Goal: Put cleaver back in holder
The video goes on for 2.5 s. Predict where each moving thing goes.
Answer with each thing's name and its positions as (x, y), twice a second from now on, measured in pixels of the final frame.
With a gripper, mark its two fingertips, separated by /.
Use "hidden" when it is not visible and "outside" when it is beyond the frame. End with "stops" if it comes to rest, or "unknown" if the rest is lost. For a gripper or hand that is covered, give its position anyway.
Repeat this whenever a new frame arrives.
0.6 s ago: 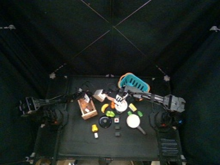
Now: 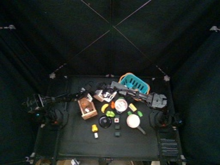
right gripper: (104, 97)/(108, 99) (102, 97)/(107, 99) (102, 96)/(106, 98) (100, 96)/(104, 98) (98, 96)/(101, 98) (97, 95)/(100, 98)

